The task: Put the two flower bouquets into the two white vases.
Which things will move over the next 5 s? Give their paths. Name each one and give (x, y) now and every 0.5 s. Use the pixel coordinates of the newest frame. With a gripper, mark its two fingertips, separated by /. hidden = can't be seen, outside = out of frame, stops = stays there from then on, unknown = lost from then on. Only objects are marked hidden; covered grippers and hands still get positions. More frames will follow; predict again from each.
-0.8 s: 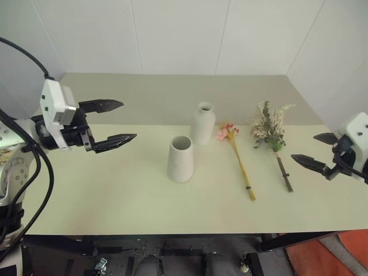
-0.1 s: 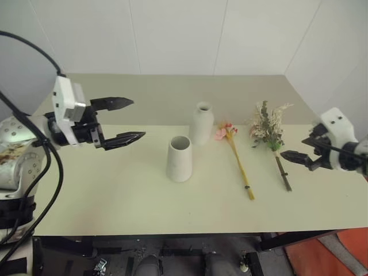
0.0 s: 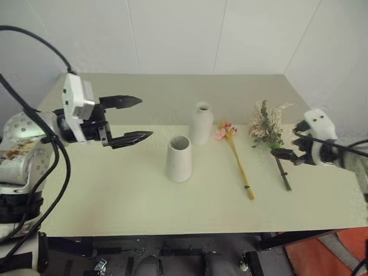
rose and white dried flower bouquet: (273, 140) (273, 140) (273, 82) (274, 25) (258, 26) (231, 33) (214, 44) (209, 58) (204, 66) (199, 70) (200, 70)
left gripper: (143, 101)/(154, 132) (157, 104)/(166, 136) (154, 104)/(162, 136) (150, 103)/(159, 135) (140, 101)/(152, 132) (133, 101)/(146, 132) (129, 102)/(142, 132) (125, 102)/(139, 132) (124, 101)/(138, 131) (125, 103)/(139, 132) (125, 115)/(136, 145)
right gripper: (292, 142)/(271, 152) (276, 144)/(262, 153) (271, 93)/(262, 96) (267, 41)/(261, 40) (247, 41)/(242, 39) (221, 52)/(216, 51) (205, 67)/(200, 66) (207, 81)/(192, 82) (227, 103)/(206, 108) (246, 136)/(227, 144) (240, 154)/(223, 163)

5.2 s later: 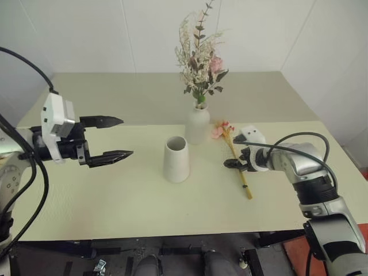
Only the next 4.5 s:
pink flower bouquet with yellow stems: (232, 154) (234, 154) (298, 32) (232, 33) (199, 66) (175, 106) (178, 111) (185, 107) stops
left gripper: (124, 121)/(133, 152) (118, 125)/(129, 155) (101, 143)/(110, 172) (94, 144)/(105, 173) (93, 144)/(105, 173) (94, 142)/(106, 171) (95, 137)/(106, 165) (95, 139)/(106, 167) (90, 140)/(101, 169) (85, 140)/(95, 169)
right gripper: (240, 155)/(224, 164) (237, 154)/(232, 158) (288, 49)/(283, 47) (220, 55)/(216, 54) (193, 86)/(187, 86) (178, 102)/(170, 109) (214, 131)/(196, 148) (275, 139)/(260, 160) (312, 142)/(297, 166) (316, 145)/(301, 170)

